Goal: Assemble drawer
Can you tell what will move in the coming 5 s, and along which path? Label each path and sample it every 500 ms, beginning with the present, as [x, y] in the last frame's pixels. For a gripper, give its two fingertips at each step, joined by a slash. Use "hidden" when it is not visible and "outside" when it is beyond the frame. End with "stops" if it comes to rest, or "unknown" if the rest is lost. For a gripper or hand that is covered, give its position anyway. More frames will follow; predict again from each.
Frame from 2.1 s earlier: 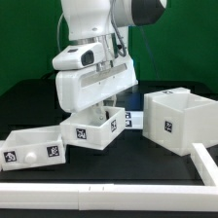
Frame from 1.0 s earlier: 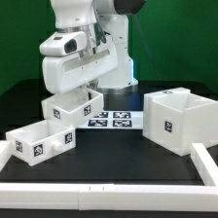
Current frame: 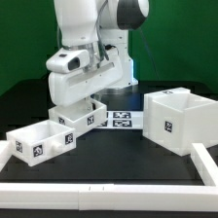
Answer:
white open drawer tray: [78, 118] [77, 120] [77, 122] [77, 124] stops
gripper: [93, 110]/[94, 110] [91, 118]/[92, 118] [87, 119]/[98, 114] [88, 91]/[112, 84] [110, 75]/[136, 70] [117, 67]/[145, 63] [133, 80]/[160, 74] [143, 95]/[170, 88] [151, 102]/[178, 94] [150, 113]/[177, 108] [152, 121]/[179, 115]

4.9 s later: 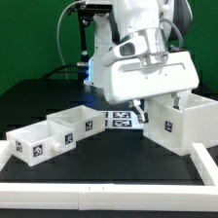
large white drawer housing: [181, 121] [181, 121] [181, 121] [179, 120] [175, 111] [170, 101] [165, 91] [167, 100] [170, 109] [172, 114] [172, 122]
gripper: [148, 122]/[175, 116] [156, 122]/[182, 115] [160, 121]/[176, 117] [167, 119]/[169, 119] [159, 114]/[161, 113] [142, 92]/[144, 91] [138, 84]/[140, 84] [141, 81]/[144, 81] [140, 99]/[142, 99] [144, 102]/[147, 101] [135, 106]/[161, 97]

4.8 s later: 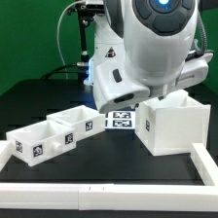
gripper: [141, 103]/[153, 99] [133, 101]/[164, 90] [126, 96]/[157, 86] [121, 101]/[153, 94] [120, 108]/[153, 104] [123, 102]/[156, 100] [134, 102]/[165, 100] [140, 114]/[172, 110] [128, 104]/[159, 102] [128, 105]/[158, 102] [124, 110]/[154, 108]

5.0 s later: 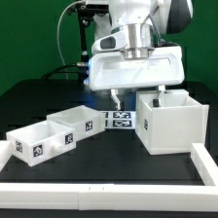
large white drawer housing: [171, 121] [169, 120] [169, 120] [169, 119] [172, 105] [173, 92] [171, 92] [169, 93] [167, 98] [163, 112] [160, 125]
gripper: [124, 110]/[154, 108] [128, 114]/[157, 111] [136, 113]/[147, 112] [140, 113]/[143, 112] [142, 100]/[145, 100] [145, 87]/[148, 86] [137, 87]/[140, 87] [140, 86]/[143, 85] [139, 97]/[142, 96] [128, 115]/[131, 115] [129, 125]/[132, 125]

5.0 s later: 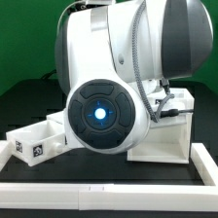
large white drawer housing: [160, 125] [165, 125] [165, 125] [165, 125] [165, 125] [165, 125] [165, 125] [156, 128] [147, 130] [154, 132] [161, 144]
gripper: [129, 125]/[132, 125] [119, 133]/[141, 129] [111, 145]/[148, 135] [107, 98]/[147, 90] [106, 84]/[145, 79] [114, 106]/[150, 103] [125, 109]/[147, 106] [132, 108]/[134, 108] [111, 106]/[112, 106] [117, 107]/[119, 107] [140, 110]/[140, 110]

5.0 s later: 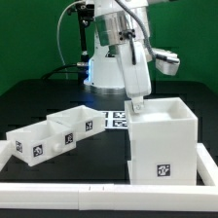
large white drawer housing: [161, 144] [181, 145] [181, 146] [179, 146] [177, 146] [177, 146] [177, 146] [173, 144] [178, 144] [180, 146] [180, 148]
gripper: [140, 110]/[140, 110] [165, 107]/[166, 108] [162, 109]/[162, 110] [156, 111]/[159, 113] [154, 110]/[162, 114] [154, 110]/[162, 114] [153, 106]/[154, 116] [155, 108]/[157, 113] [156, 110]/[157, 111] [157, 114]/[157, 114] [156, 114]/[157, 115]

